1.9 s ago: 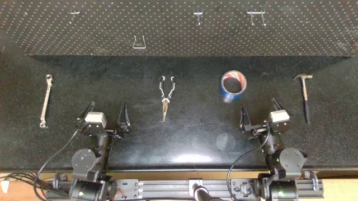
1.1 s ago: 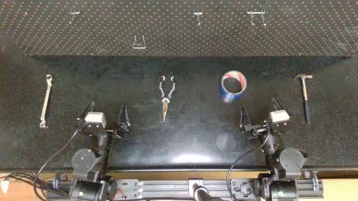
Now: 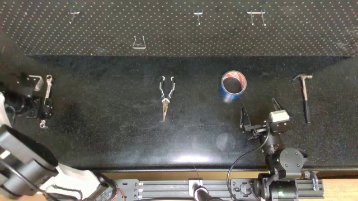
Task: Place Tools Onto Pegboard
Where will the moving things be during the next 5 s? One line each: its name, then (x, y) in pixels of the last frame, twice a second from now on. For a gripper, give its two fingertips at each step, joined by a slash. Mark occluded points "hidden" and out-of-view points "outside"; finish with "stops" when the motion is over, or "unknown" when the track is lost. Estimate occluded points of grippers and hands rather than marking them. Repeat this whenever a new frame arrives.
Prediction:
silver wrench: (46, 101) (47, 101) (59, 97) (92, 74) (85, 55) (82, 49) (82, 48) (78, 47) (75, 45) (82, 35) (84, 33)
robot's left gripper: (24, 109)/(52, 111) (36, 107)/(62, 108) (48, 109)/(49, 109) (92, 78)/(92, 78) (85, 58)/(86, 57) (85, 60)/(85, 60) (80, 55)/(81, 55) (84, 55)/(84, 55) (79, 57)/(79, 57) (82, 54)/(86, 53) (101, 129)/(125, 114)

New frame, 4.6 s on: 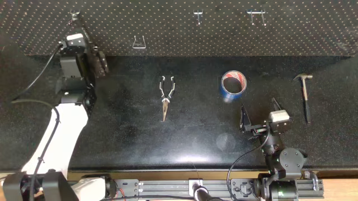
needle-nose pliers: (166, 97) (166, 97) (166, 97) (166, 97) (166, 97) (166, 97) hidden (126, 20) (129, 27) (135, 37) (138, 41)
robot's left gripper: (72, 57)/(97, 50) (126, 124)/(153, 117) (153, 90)/(179, 89) (155, 87)/(180, 86) (157, 87)/(179, 87) (164, 87)/(172, 86) (128, 51)/(142, 49) (110, 10)/(123, 5) (120, 22)/(132, 17) (120, 28)/(142, 21) (87, 97)/(116, 94)

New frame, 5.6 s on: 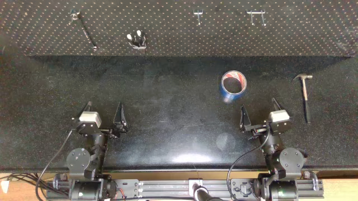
blue tape roll: (233, 85) (233, 85) (232, 86) (219, 73) (201, 38) (197, 21) stops
claw hammer: (305, 95) (305, 95) (305, 95) (305, 95) (305, 95) (305, 95) (305, 95) hidden (305, 95) (298, 85) (278, 59)
robot's right gripper: (241, 105)/(270, 99) (219, 92)/(238, 91) (209, 81)/(231, 79) (205, 72)/(206, 72) (185, 32)/(186, 32) (180, 16)/(181, 16) (169, 28)/(180, 30) (300, 111)/(320, 116) (297, 105)/(320, 104) (306, 106)/(307, 106) (258, 60)/(258, 60)

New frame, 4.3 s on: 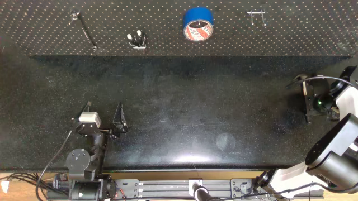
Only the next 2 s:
claw hammer: (305, 95) (286, 70) (267, 44) (255, 28) (255, 28)
robot's right gripper: (305, 105)/(308, 105) (267, 85)/(268, 85) (248, 48)/(249, 48) (246, 74)/(273, 73) (251, 110)/(278, 110)

